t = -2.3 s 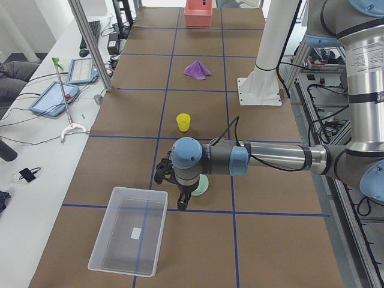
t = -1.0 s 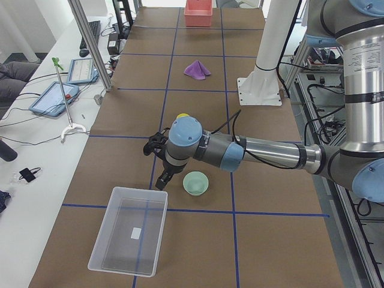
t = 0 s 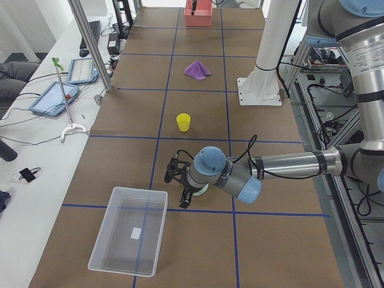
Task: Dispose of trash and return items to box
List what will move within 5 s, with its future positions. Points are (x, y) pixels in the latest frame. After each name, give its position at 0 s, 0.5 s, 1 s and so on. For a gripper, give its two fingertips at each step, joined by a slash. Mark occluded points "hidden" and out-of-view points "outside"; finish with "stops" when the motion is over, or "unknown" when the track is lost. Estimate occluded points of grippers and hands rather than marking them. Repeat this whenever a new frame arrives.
light green bowl: (196, 184) (196, 184) (196, 184) (196, 184) (195, 182) (194, 180) (175, 187) (157, 194) (144, 201) (141, 207) (139, 213)
robot's left gripper: (181, 202)/(188, 182) (189, 203)/(191, 183) (192, 211)/(194, 192) (194, 209)/(196, 192) (193, 200)/(194, 192) (195, 189)/(195, 188) (189, 182)/(189, 181) (167, 197)/(167, 196) (129, 220)/(129, 219) (123, 232)/(123, 231) (131, 225)/(131, 225)

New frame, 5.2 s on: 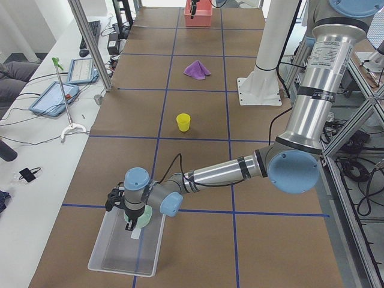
yellow cup: (183, 122) (183, 122) (183, 122) (183, 122) (183, 122) (182, 122) (180, 121) (178, 120) (160, 149) (140, 182) (137, 193)
robot's left gripper: (133, 227)/(134, 225) (129, 216)/(135, 202) (133, 179)/(140, 161) (161, 141)/(164, 127) (175, 132)/(177, 119) (182, 130)/(183, 120) (184, 124)/(184, 123) (180, 124)/(180, 123) (168, 147)/(168, 146) (137, 188)/(137, 187) (122, 221)/(123, 220)

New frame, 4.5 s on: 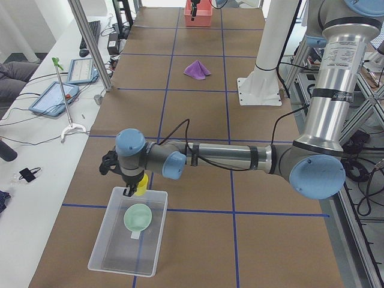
yellow cup: (139, 184) (137, 194) (136, 204) (135, 213) stops
robot's left gripper: (135, 190)/(135, 190) (123, 222)/(123, 221) (128, 223)/(129, 222) (131, 219)/(132, 218) (128, 219)/(133, 210) (122, 213)/(133, 193) (152, 204)/(160, 183) (168, 204)/(176, 182) (169, 206)/(177, 185) (171, 210)/(179, 188) (172, 211)/(180, 189)
robot's right gripper: (192, 22)/(192, 16) (192, 22)/(192, 16) (191, 22)/(191, 16) (191, 22)/(190, 16) (190, 22)/(189, 16) (189, 23)/(189, 18) (188, 28)/(188, 23) (189, 41)/(191, 36) (195, 58)/(197, 51) (198, 67)/(199, 59) (197, 66)/(198, 61)

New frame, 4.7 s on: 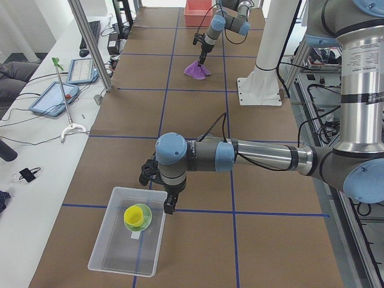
purple cloth: (197, 70) (197, 70) (194, 64) (191, 55) (187, 46) (186, 24) (191, 9) (199, 8) (201, 9) (200, 12) (199, 13)
robot's left gripper: (172, 210)/(179, 189) (173, 211)/(180, 189) (173, 211)/(180, 189) (176, 218)/(182, 195) (185, 222)/(189, 199) (194, 215)/(196, 192) (191, 214)/(194, 191) (189, 213)/(193, 190) stops
robot's right gripper: (198, 67)/(199, 60) (196, 64)/(196, 62) (194, 62)/(194, 61) (192, 58)/(192, 58) (184, 41)/(184, 41) (180, 14)/(180, 14) outside outside (199, 3)/(199, 3) (198, 4)/(198, 4) (193, 3)/outside

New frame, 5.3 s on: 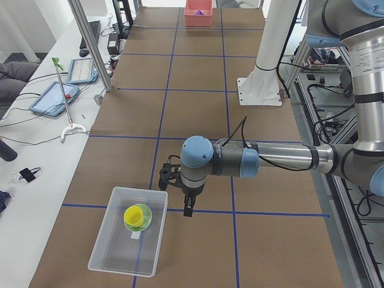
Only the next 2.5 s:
robot's right gripper: outside outside (202, 0)/outside stops

